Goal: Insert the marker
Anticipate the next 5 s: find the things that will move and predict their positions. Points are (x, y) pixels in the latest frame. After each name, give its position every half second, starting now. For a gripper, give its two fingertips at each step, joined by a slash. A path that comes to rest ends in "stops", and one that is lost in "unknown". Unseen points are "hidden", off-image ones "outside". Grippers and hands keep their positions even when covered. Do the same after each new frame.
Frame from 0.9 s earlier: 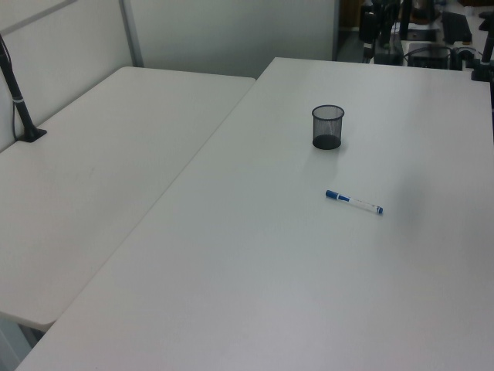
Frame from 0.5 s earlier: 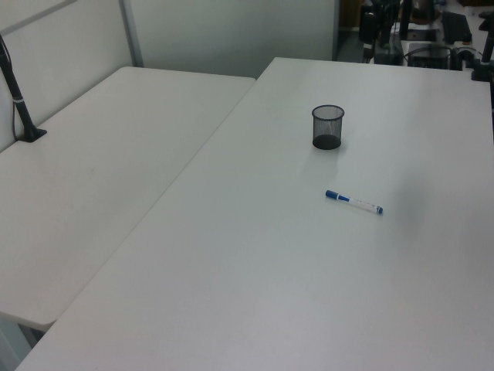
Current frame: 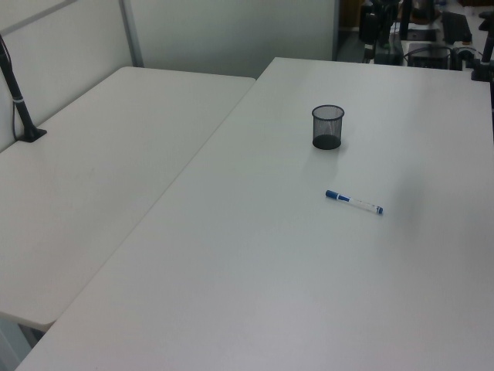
blue and white marker: (354, 202) (354, 202) (354, 202) (354, 202) (354, 202) (354, 201) (346, 180) (339, 111) (327, 75) (316, 90) (319, 98)
gripper: (382, 43)/(369, 58) (373, 72)/(370, 89) (351, 135)/(342, 155) (337, 167)/(324, 184) (336, 181)/(323, 196) (339, 193)/(329, 204) (326, 174)/(321, 178) (326, 90)/(321, 92) (312, 57)/(307, 59) (303, 73)/(298, 75) (305, 78)/(301, 81)

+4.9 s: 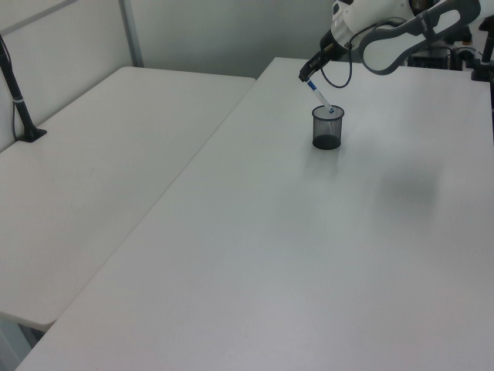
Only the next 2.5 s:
blue and white marker: (318, 94) (323, 120) (326, 125) stops
gripper: (305, 77)/(301, 80) (309, 74)/(299, 81) (322, 59)/(304, 68) (362, 46)/(342, 57) (379, 49)/(360, 63) unknown

